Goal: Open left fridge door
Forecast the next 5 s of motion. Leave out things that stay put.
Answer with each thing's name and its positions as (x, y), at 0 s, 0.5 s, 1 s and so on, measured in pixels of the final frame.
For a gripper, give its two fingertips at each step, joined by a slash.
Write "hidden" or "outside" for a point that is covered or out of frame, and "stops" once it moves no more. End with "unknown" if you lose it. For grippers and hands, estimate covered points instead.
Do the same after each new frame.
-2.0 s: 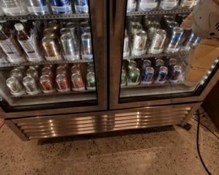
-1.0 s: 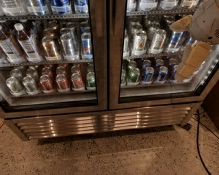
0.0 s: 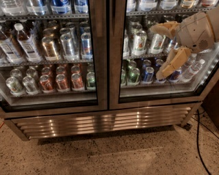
robot gripper: (151, 29)/(158, 78) (150, 30)/(157, 78) (145, 33)/(150, 80) (137, 33)/(136, 78) (137, 31)/(132, 76) (139, 28)/(130, 71) (128, 19)/(111, 60) (124, 17)/(107, 58) (113, 12)/(94, 52) (105, 11)/(85, 50) (104, 10)/(81, 49)

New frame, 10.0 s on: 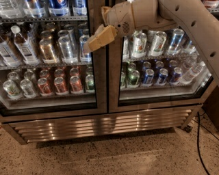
steel-framed glass fridge door: (53, 59) (53, 60) (52, 62) (52, 62) (52, 62) (41, 85) (31, 109) (23, 126) (23, 128) (32, 92) (40, 79)
robot gripper: (102, 8)/(85, 49) (99, 10)/(83, 40) (88, 15)/(85, 27) (88, 15)/(85, 27) (88, 16)/(86, 26) (87, 19)/(84, 27) (85, 23)/(83, 29) (84, 25)/(83, 29) (85, 25)/(83, 29) (96, 9)/(88, 46) (96, 9)/(87, 46)

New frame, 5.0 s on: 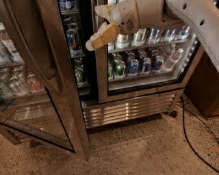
steel-framed glass fridge door: (40, 79) (40, 79) (39, 79) (39, 79) (39, 80) (38, 80) (38, 80) (38, 81) (37, 81) (35, 84) hidden
robot gripper: (96, 9)/(87, 46) (89, 15)/(83, 40) (86, 20)/(83, 32) (83, 25)/(82, 29) (75, 31)/(74, 35) (68, 37)/(67, 41) (62, 41)/(61, 45) (49, 50)/(48, 55) (38, 52)/(37, 57) (32, 55)/(31, 59) (38, 59)/(37, 63)

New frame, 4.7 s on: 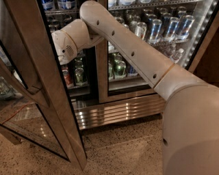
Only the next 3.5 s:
robot gripper: (30, 56)/(29, 60) (42, 60)/(41, 65) (54, 65)/(53, 69) (55, 69)/(53, 73) (55, 82)/(54, 86) (54, 96)/(53, 100) (47, 99)/(46, 103) (38, 97)/(37, 101)

